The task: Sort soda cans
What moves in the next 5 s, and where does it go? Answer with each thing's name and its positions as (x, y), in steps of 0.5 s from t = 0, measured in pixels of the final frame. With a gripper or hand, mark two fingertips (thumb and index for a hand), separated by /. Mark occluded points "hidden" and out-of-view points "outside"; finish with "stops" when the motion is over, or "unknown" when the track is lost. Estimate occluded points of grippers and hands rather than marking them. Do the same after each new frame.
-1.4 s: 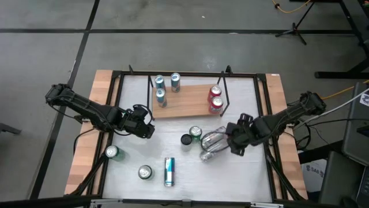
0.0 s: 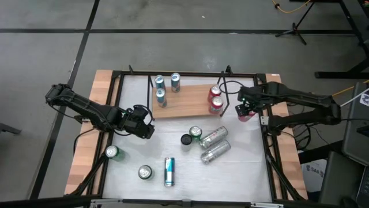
robot's right gripper: (243, 112)/(253, 109) (241, 113)/(252, 111) (242, 114)/(252, 113) (241, 115)/(253, 113) (241, 115)/(254, 112) (244, 110)/(256, 104) (251, 115)/(250, 101) (253, 117)/(249, 104) (252, 118)/(247, 106) stops

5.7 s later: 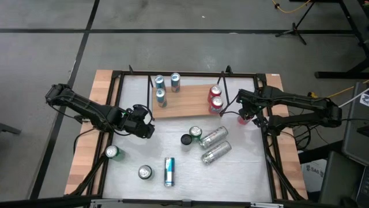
red soda can: (245, 117) (245, 117) (245, 116) (245, 115) (243, 105) (239, 103) hidden hidden (219, 68) (214, 73) (213, 78)
human hand: outside outside outside outside outside outside outside outside outside (242, 207)/(246, 199) (236, 205)/(239, 195)
robot's right gripper: (252, 121)/(245, 109) (251, 119)/(245, 110) (250, 120)/(247, 110) (250, 116)/(248, 106) (247, 107)/(246, 96) (244, 105)/(244, 94) (248, 95)/(248, 83) (242, 79)/(243, 67) (226, 73)/(226, 61) (219, 76)/(219, 65) (217, 80)/(215, 69)

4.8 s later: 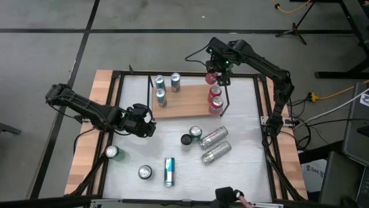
human hand: (236, 206)/(239, 196) (235, 205)/(239, 194) (233, 204)/(237, 193) (231, 202)/(234, 191) (229, 201)/(232, 190) (229, 200)/(231, 189) (228, 199)/(231, 188) (228, 199)/(231, 188) (229, 199)/(231, 185) (235, 201)/(234, 186) (240, 204)/(238, 187)
robot's right gripper: (217, 78)/(216, 68) (218, 81)/(217, 71) (218, 81)/(216, 72) (216, 84)/(214, 74) (215, 85)/(213, 76) (215, 85)/(213, 76) (215, 85)/(213, 75) (215, 86)/(212, 74) (215, 83)/(213, 71) (213, 74)/(212, 61) (213, 73)/(213, 60)

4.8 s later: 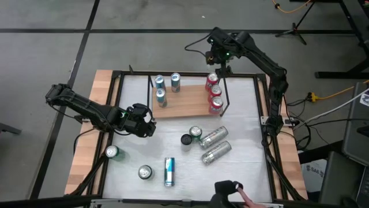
robot's left gripper: (147, 116)/(156, 123) (149, 116)/(158, 123) (161, 121)/(167, 131) (162, 139)/(165, 149) (148, 149)/(153, 157) (136, 161)/(143, 170) (139, 167)/(145, 177) (140, 167)/(147, 177) (143, 168)/(150, 179) stops
robot's right gripper: (216, 71)/(215, 58) (206, 81)/(205, 67) (210, 98)/(206, 82) (215, 120)/(208, 106) (213, 128)/(207, 113) (211, 128)/(205, 113) stops

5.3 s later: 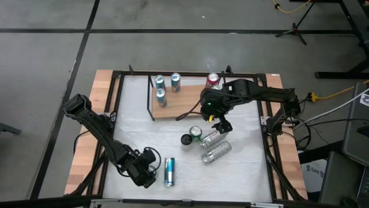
green soda can: (150, 171) (155, 156) hidden hidden (182, 102) (188, 100) (187, 103) stops
robot's left gripper: (147, 166)/(153, 175) (152, 149)/(158, 159) (165, 134)/(169, 145) (172, 112)/(175, 123) (179, 93)/(182, 103) (185, 95)/(188, 103) (185, 96)/(187, 105) (185, 97)/(188, 107) stops
robot's right gripper: (212, 127)/(206, 112) (218, 124)/(212, 109) (226, 117)/(221, 101) (229, 106)/(225, 90) (233, 101)/(233, 86) (229, 101)/(230, 87) stops

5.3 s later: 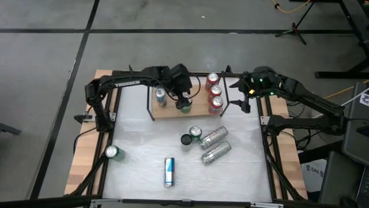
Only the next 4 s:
green soda can: (186, 105) (186, 105) (186, 105) (186, 105) (186, 105) (186, 104) (189, 98) (193, 90) (196, 86)
robot's left gripper: (186, 92)/(190, 103) (177, 81)/(181, 94) (161, 73)/(165, 87) stops
robot's right gripper: (228, 101)/(229, 87) (213, 94)/(215, 80) (191, 102)/(191, 89) (186, 107)/(186, 94) (185, 106)/(185, 94) (185, 104)/(186, 95) (187, 97)/(189, 88) (193, 90)/(195, 81) (196, 85)/(198, 76)

